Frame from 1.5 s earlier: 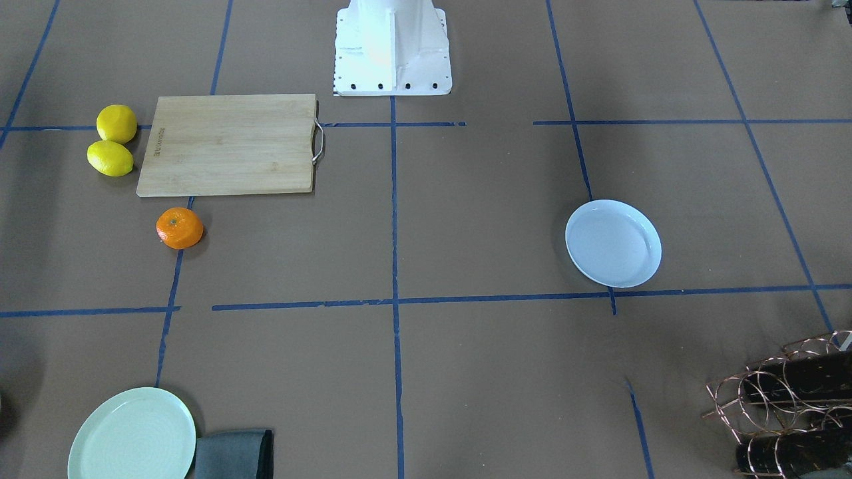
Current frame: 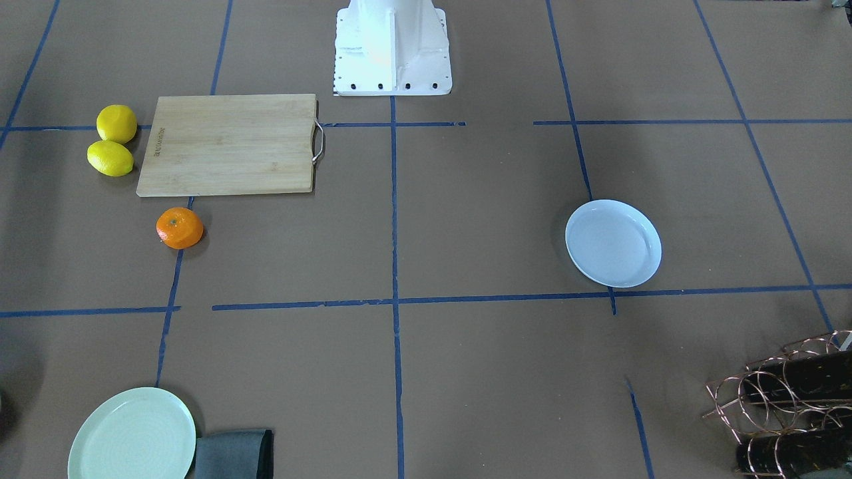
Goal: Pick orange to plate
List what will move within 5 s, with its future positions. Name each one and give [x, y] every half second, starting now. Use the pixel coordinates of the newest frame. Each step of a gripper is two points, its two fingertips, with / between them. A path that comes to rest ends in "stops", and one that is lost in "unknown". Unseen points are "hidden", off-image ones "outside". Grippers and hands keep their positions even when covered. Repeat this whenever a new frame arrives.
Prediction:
light blue plate: [614, 243] [614, 243] [614, 243] [614, 243] [613, 244] [612, 244] [608, 244] [584, 235] [503, 238] [409, 244] [406, 245]
right gripper: outside outside outside [679, 217]/[716, 221] [669, 224]/[696, 228] [658, 233]/[674, 236] [646, 239]/[652, 241] [627, 232]/[632, 235] [547, 236]/[552, 238] [453, 242]/[459, 245] [454, 241]/[478, 247]

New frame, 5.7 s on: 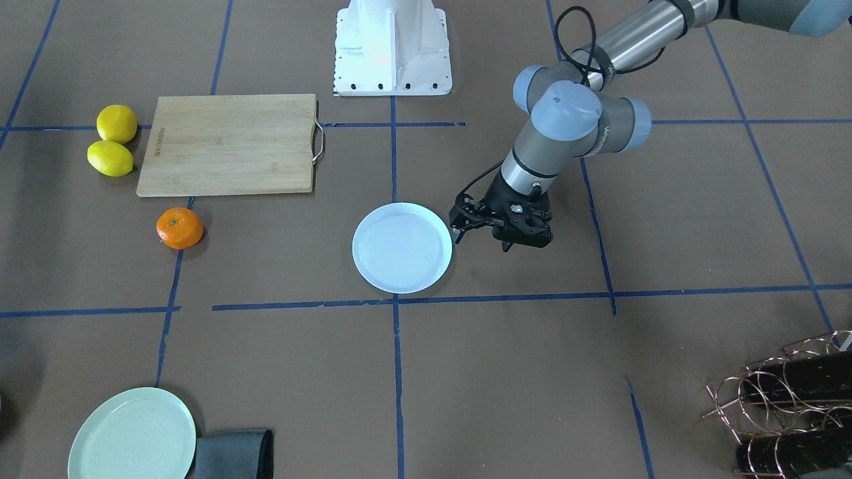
orange: [180, 228] [180, 228] [180, 228] [180, 228] [180, 228] [180, 228] [180, 228] [180, 228] [195, 227] [229, 226] [262, 225]
left gripper: outside outside outside [19, 222]/[0, 222] [34, 219]/[1, 219] [70, 219]/[28, 220] [123, 222]/[78, 225] [175, 225]/[128, 230] [219, 226]/[170, 233] [251, 226]/[204, 232] [283, 226]/[238, 232]

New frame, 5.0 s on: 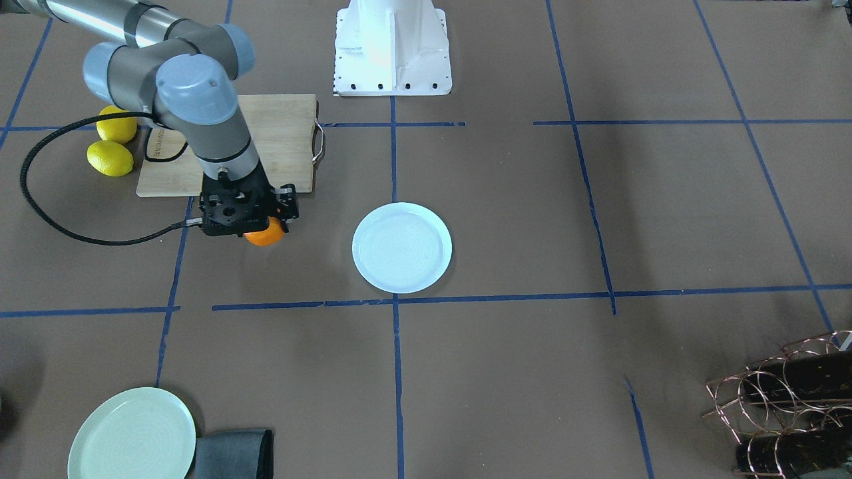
orange: [264, 225] [319, 232] [375, 240] [403, 243] stops
left gripper: [285, 226]/[240, 232] [341, 235]/[296, 238] [397, 243]/[353, 244] [428, 248]/[381, 248] [431, 249]/[378, 249] outside outside outside outside outside outside

